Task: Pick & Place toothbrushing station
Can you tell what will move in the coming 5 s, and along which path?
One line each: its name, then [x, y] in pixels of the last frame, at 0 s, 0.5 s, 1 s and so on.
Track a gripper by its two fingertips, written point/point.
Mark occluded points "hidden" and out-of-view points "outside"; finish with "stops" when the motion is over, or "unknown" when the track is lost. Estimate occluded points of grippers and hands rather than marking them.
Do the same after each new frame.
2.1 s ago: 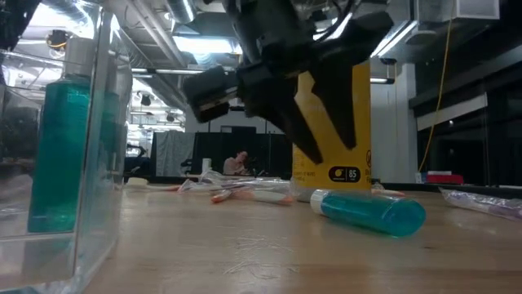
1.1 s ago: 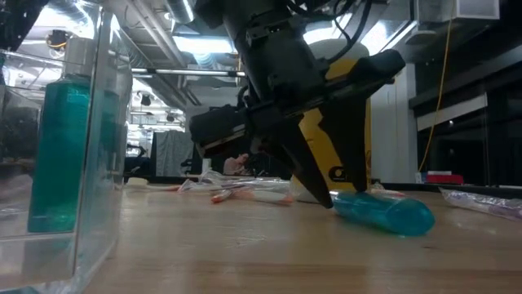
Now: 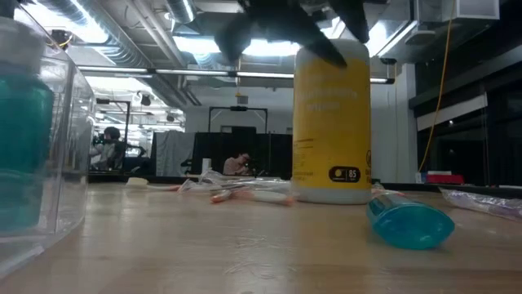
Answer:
teal mouthwash bottle with white cap: [406, 220] [407, 220] [408, 221] [400, 221] [373, 219] [375, 218] [375, 218] [411, 220] [435, 221] stops
right gripper: [344, 66]/[365, 42] [432, 135]/[477, 135] [401, 125]/[438, 150] [389, 180]/[424, 207] [301, 173]/[343, 208] [276, 184]/[308, 205] [271, 183]/[293, 190] [383, 130]/[415, 137] [469, 108]/[496, 117] [429, 144]/[449, 146] [345, 166]/[368, 159]

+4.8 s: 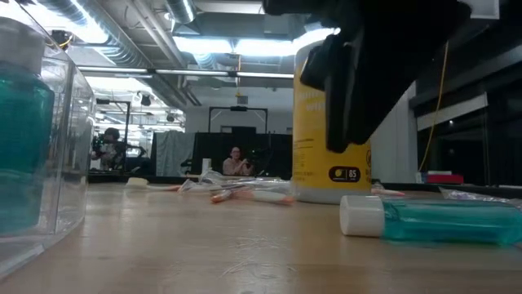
right gripper: [335, 151]/[357, 143] [359, 189]/[383, 184] [359, 206]/[382, 205] [360, 224]/[380, 226] [360, 234]/[379, 238] outside outside outside outside outside outside

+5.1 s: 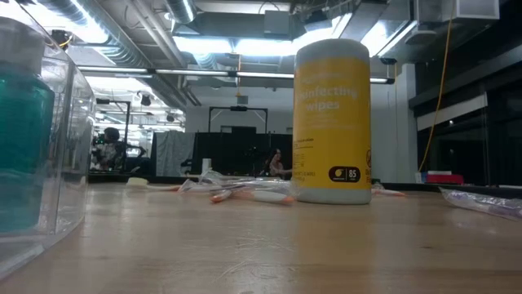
teal mouthwash bottle with white cap: hidden hidden hidden hidden hidden hidden hidden hidden hidden [315, 2] [198, 2]

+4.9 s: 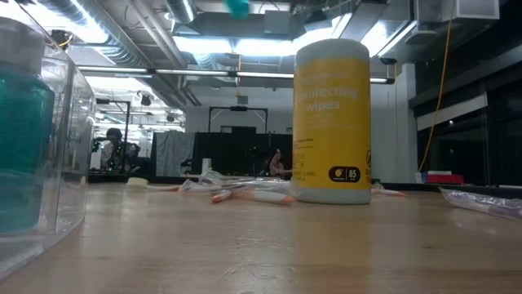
teal mouthwash bottle with white cap: [236, 2] [47, 1] hidden hidden hidden [38, 29] [34, 54] [30, 80] [26, 102] [24, 119] [25, 127]

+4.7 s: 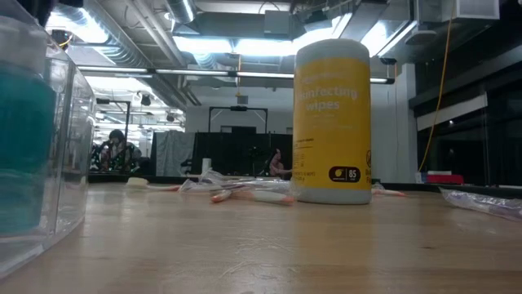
teal mouthwash bottle with white cap: [24, 124] [26, 129] [28, 133] [31, 135] [32, 135] [34, 135] [32, 136] stops
right gripper: [12, 31]/[39, 29] [15, 37]/[40, 35] [17, 43]/[40, 41] [20, 46]/[43, 44] [23, 47]/[47, 44] [27, 47]/[51, 45] [51, 43]/[73, 39] [74, 38]/[95, 34] [73, 53]/[97, 50] [54, 82]/[85, 80] [69, 74]/[93, 85]

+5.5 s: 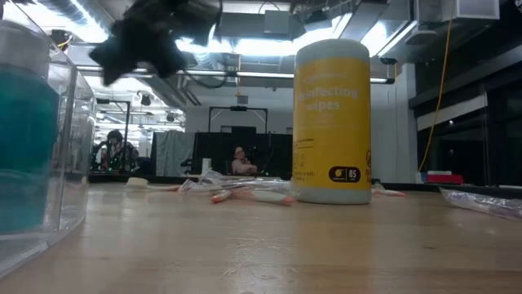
wrapped purple and white toothbrush: hidden hidden hidden hidden [103, 191] [109, 189] [120, 186] [141, 177] [168, 188] [173, 190] [173, 190]
right gripper: [91, 56]/[107, 84] [63, 78]/[77, 102] [48, 102]/[63, 119] [62, 128]/[76, 142] [106, 173]/[115, 179] [131, 189]/[138, 191] [144, 185]/[149, 186] [157, 159]/[164, 159] [163, 146]/[171, 145] [141, 178]/[157, 180] [137, 186]/[154, 184]

